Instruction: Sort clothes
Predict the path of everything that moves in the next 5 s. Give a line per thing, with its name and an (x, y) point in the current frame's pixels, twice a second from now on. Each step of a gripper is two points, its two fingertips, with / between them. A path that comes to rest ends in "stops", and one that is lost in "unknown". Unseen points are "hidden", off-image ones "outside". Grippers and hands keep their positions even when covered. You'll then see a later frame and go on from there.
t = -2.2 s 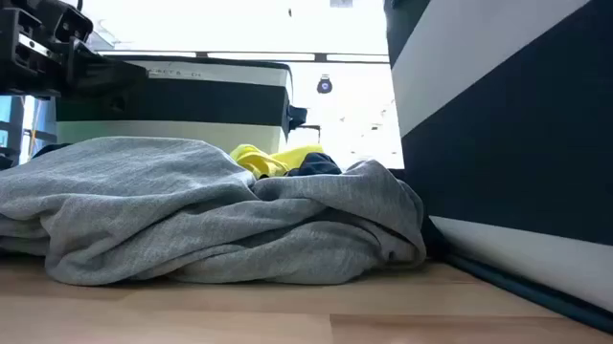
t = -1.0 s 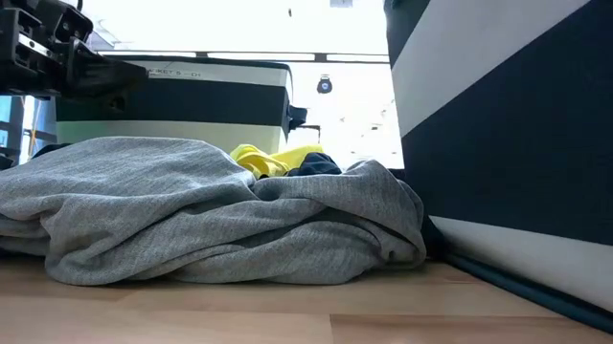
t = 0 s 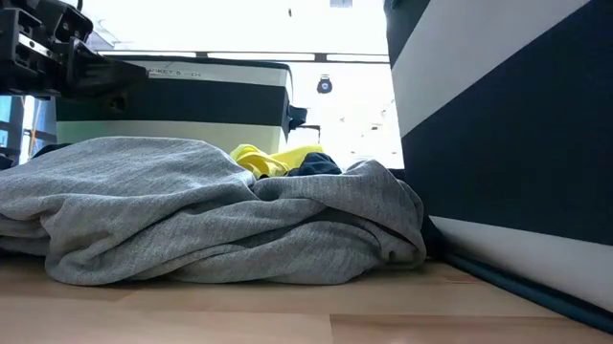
robot's left gripper: (150, 76)/(150, 76) (150, 76)/(150, 76) (152, 75)/(151, 75) (155, 48)/(155, 47) (155, 31)/(155, 31) stops
robot's right gripper: (509, 134)/(509, 134) (509, 134)/(509, 134) (500, 113)/(500, 113) outside (478, 15)/(479, 16) (490, 113)/(510, 118) (522, 214)/(554, 211) (514, 218)/(518, 218) (463, 51)/(465, 52) outside outside

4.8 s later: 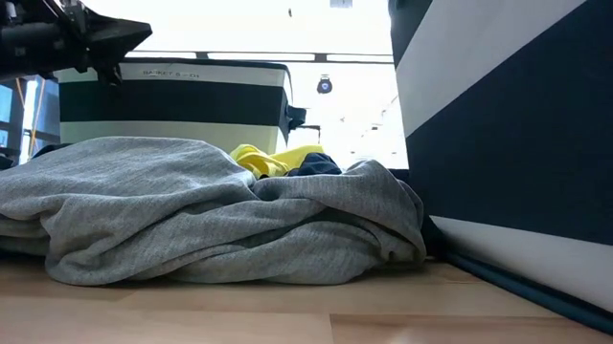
robot's left gripper: (155, 29)/(155, 29) (155, 29)/(155, 29) (155, 30)/(155, 29) (155, 29)/(155, 29) (155, 29)/(155, 29) (155, 29)/(155, 29) (155, 29)/(155, 29) (155, 29)/(155, 29) (155, 30)/(155, 30) (155, 30)/(155, 30) (148, 8)/(148, 8)
robot's right gripper: outside outside outside outside outside outside (457, 34)/(482, 45) (497, 167)/(524, 158) (520, 230)/(552, 222) (519, 234)/(530, 232) (511, 194)/(511, 194)

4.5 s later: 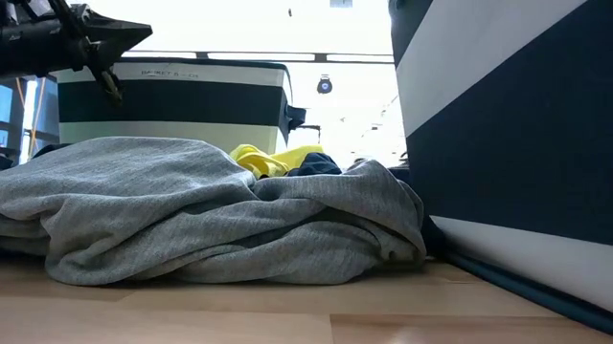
dark gray garment: hidden hidden hidden hidden (352, 38) (286, 45) (270, 46) (275, 38) (234, 18) (192, 31) hidden
robot's left gripper: (155, 30)/(155, 30) (148, 8)/(148, 8) (154, 26)/(154, 26) outside outside outside outside outside outside outside (176, 155)/(177, 155)
robot's right gripper: (519, 234)/(530, 232) (511, 194)/(511, 194) (465, 78)/(465, 78) (438, 10)/(438, 10) outside outside outside outside outside outside outside

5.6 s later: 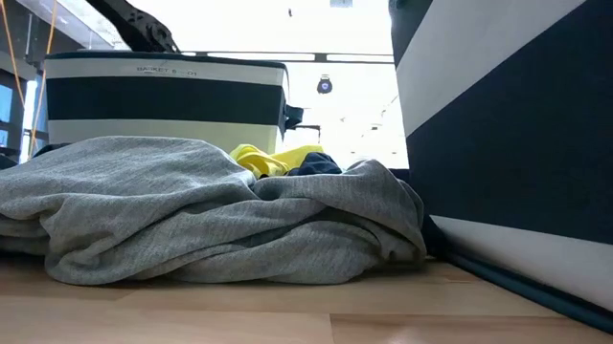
black garment: (34, 164) (34, 164) (34, 164) (34, 164) (34, 164) (37, 151) (55, 82) (110, 29) (187, 10) (161, 33) (185, 48)
robot's left gripper: (161, 172)/(168, 170) (195, 81)/(206, 73) outside (19, 24)/outside (18, 204)/outside (17, 252)/outside outside outside outside (201, 1)/(201, 1) (191, 138)/(191, 138)

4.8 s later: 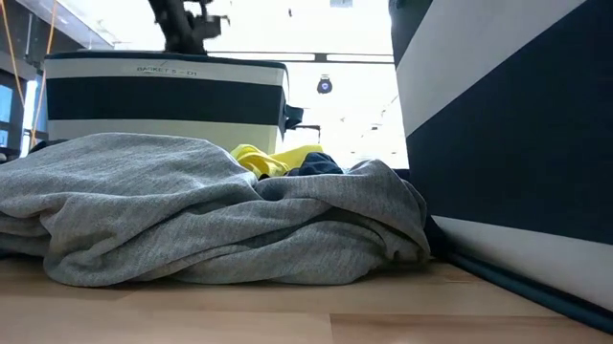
black garment: (46, 158) (46, 158) (46, 158) (46, 158) (46, 158) (46, 158) hidden (35, 128) (155, 35) (127, 19) (167, 36)
robot's left gripper: (204, 91)/(204, 91) (181, 165)/(186, 163) (189, 79)/(200, 70) outside (15, 28)/(4, 17) outside (12, 245)/(33, 256) outside outside outside outside

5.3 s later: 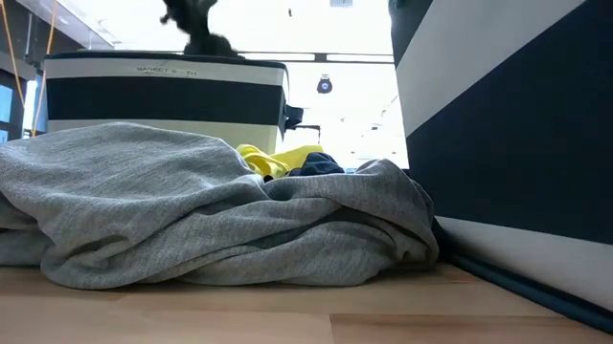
navy garment: (341, 183) (341, 183) (341, 183) (341, 183) (342, 184) (346, 164) (329, 62) (254, 7) (265, 24) hidden hidden
yellow cloth: (278, 164) (278, 164) (278, 164) (278, 164) (277, 165) (278, 163) (285, 152) (285, 165) stops
robot's left gripper: (214, 49)/(214, 49) (163, 184)/(165, 184) (177, 116)/(189, 109) (187, 9)/outside outside outside outside outside outside outside (228, 8)/(228, 8)
robot's right gripper: outside outside outside (304, 38)/(320, 64) (362, 198)/(379, 195) (366, 186)/(367, 186) outside outside outside outside outside

